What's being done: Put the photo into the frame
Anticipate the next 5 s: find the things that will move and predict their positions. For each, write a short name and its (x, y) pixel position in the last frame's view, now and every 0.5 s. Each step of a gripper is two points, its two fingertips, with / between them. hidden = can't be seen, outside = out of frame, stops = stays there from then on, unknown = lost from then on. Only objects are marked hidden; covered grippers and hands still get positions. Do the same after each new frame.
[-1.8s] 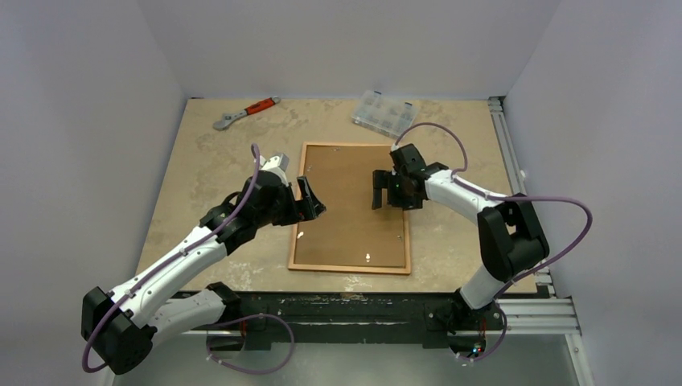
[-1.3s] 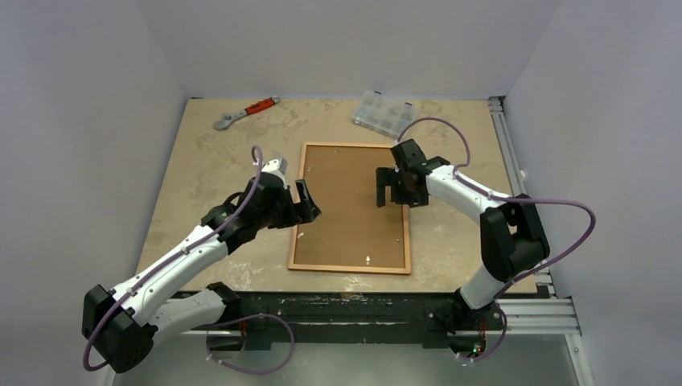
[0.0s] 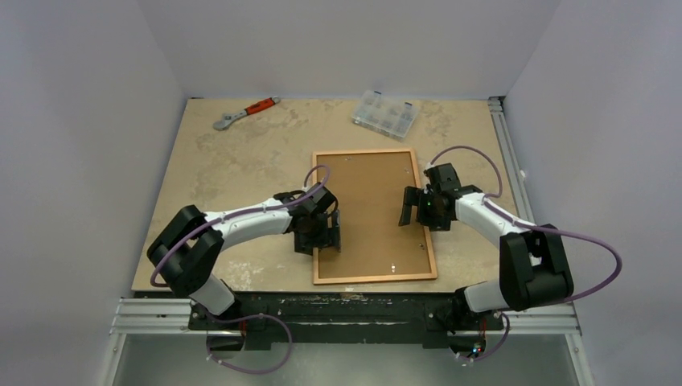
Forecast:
wooden picture frame: (369, 214) (368, 215) (368, 215) (368, 215) (363, 214) (354, 211) (352, 211) (352, 211) (352, 211) (356, 215) (363, 222)
robot's left gripper: (316, 253)/(339, 250) (308, 249)/(332, 247) (308, 248)/(324, 247) (313, 249)/(317, 248) (308, 249)/(322, 248) (293, 249)/(315, 244) (289, 251)/(311, 245) (288, 251)/(310, 245) (288, 251)/(310, 245) (291, 251)/(311, 245) (305, 265)/(325, 263)
robot's right gripper: (399, 224)/(424, 229) (398, 226)/(423, 231) (398, 226)/(423, 231) (398, 225)/(423, 231) (398, 226)/(424, 231) (383, 232)/(409, 234) (386, 237)/(412, 237) (394, 249)/(413, 248) (402, 248)/(405, 248) (384, 239)/(411, 241) (392, 244)/(419, 247)

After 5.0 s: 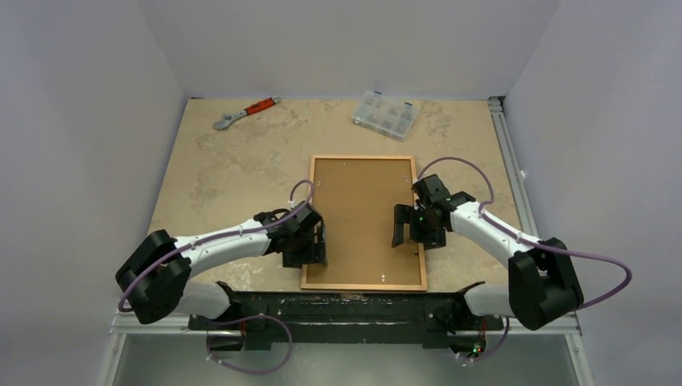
robot's left gripper: (305, 266)/(326, 264) (293, 237)/(316, 230) (298, 237)/(320, 230) (301, 235)/(320, 229) (300, 234)/(322, 228) (297, 206)/(317, 197) (298, 182)/(318, 176) (306, 188)/(323, 186) (307, 186)/(322, 184) (311, 184)/(314, 184) (303, 188)/(322, 184)
robot's right gripper: (392, 244)/(419, 248) (395, 206)/(422, 213) (397, 185)/(421, 189) (410, 178)/(414, 179) (402, 178)/(418, 181) (400, 190)/(421, 200) stops

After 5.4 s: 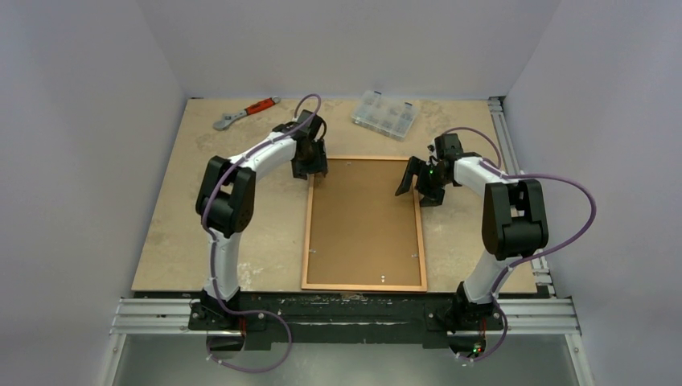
wooden picture frame: (363, 222) (363, 222) (366, 223) (367, 224) (364, 222) (359, 217) (358, 215) (361, 213) (365, 207) (372, 209) (371, 212)
robot's left gripper: (309, 178)/(324, 175) (313, 179)/(315, 179) (312, 182)/(317, 181) (305, 200)/(322, 193) (311, 227)/(329, 219) (320, 181)/(339, 176) (286, 219)/(307, 213) (293, 245)/(305, 239) (295, 220)/(299, 219) (295, 208)/(309, 209) (286, 239)/(307, 233)
robot's right gripper: (397, 194)/(417, 203) (397, 194)/(417, 203) (398, 194)/(418, 204) (400, 207)/(421, 217) (399, 226)/(420, 234) (375, 254)/(398, 258) (356, 259)/(378, 261) (356, 249)/(378, 251) (389, 219)/(410, 227) (416, 205)/(438, 217) (435, 184)/(458, 199)

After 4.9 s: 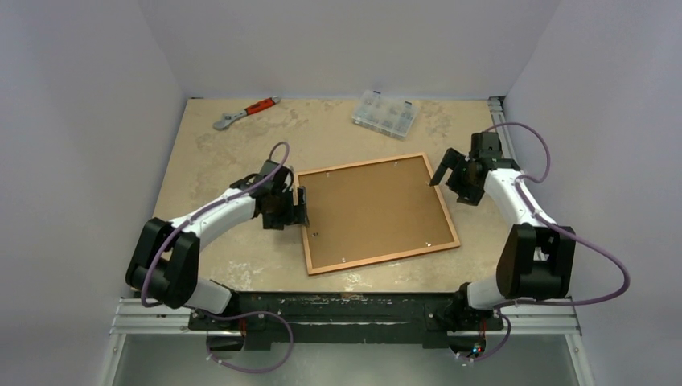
wooden picture frame: (372, 211) (366, 219) (359, 226) (356, 230) stops
robot's left gripper: (286, 228)/(308, 224) (301, 238)/(319, 229) (286, 243)/(306, 234) (269, 235)/(291, 226) (271, 238)/(293, 229) (275, 236)/(296, 227) (275, 239)/(296, 229) (268, 246)/(289, 239) (273, 247)/(292, 244) (279, 245)/(284, 244) (274, 241)/(289, 241)
robot's right gripper: (433, 184)/(457, 198) (424, 192)/(445, 208) (410, 221)/(432, 233) (414, 205)/(438, 215) (410, 210)/(431, 216) (424, 213)/(426, 213) (412, 209)/(429, 212) (399, 208)/(423, 215) stops

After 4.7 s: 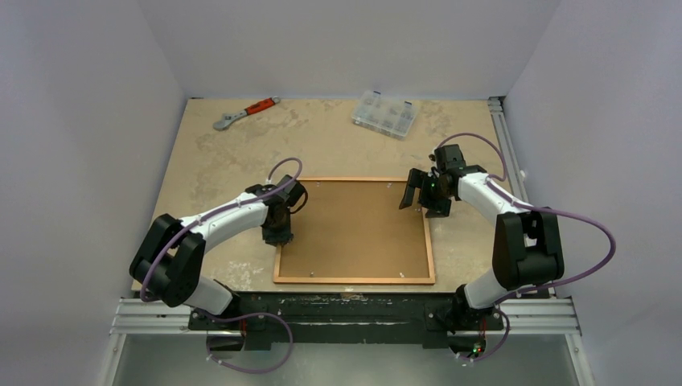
wooden picture frame: (354, 230) (354, 230) (354, 230) (354, 230) (354, 230) (350, 230) (343, 229) (338, 228) (334, 224) (335, 211) (334, 211)
robot's left gripper: (279, 244)/(281, 244) (276, 238)/(293, 238) (279, 238)/(294, 237) (280, 237)/(283, 237) (278, 237)/(289, 235) (283, 230)/(300, 224) (271, 216)/(290, 210) (285, 226)/(306, 226) (322, 246)/(347, 259) (351, 255)/(372, 281) (345, 241)/(362, 263)
robot's right gripper: (401, 207)/(424, 215) (401, 207)/(424, 215) (402, 206)/(425, 214) (402, 206)/(424, 215) (403, 207)/(425, 215) (400, 213)/(423, 220) (382, 211)/(406, 216) (403, 242)/(425, 246) (407, 247)/(407, 247) (407, 228)/(408, 228) (408, 227)/(409, 227)

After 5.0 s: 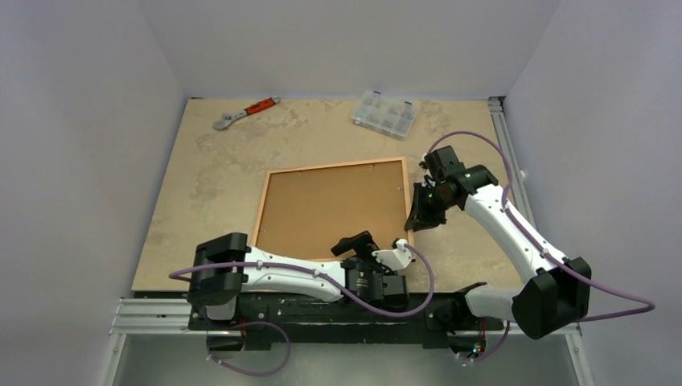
wooden picture frame: (334, 211) (326, 205) (319, 199) (310, 193) (310, 193) (309, 193) (310, 195) (311, 198) (310, 202) (307, 208) (304, 208)
robot's left gripper: (344, 240)/(361, 262) (342, 240)/(349, 248) (331, 235)/(335, 239) (309, 228)/(314, 233) (298, 238)/(303, 244) (303, 242)/(307, 247) (305, 244)/(310, 250) (305, 246)/(309, 252) (299, 236)/(323, 258) (295, 225)/(321, 246) (296, 215)/(322, 235)
robot's right gripper: (408, 227)/(409, 228) (397, 221)/(406, 224) (389, 187)/(411, 188) (398, 188)/(420, 160) (386, 227)/(388, 187) (349, 237)/(342, 200) (334, 230)/(325, 206) (336, 226)/(332, 217) (343, 235)/(340, 228) (348, 241)/(346, 235) (349, 242)/(347, 235)

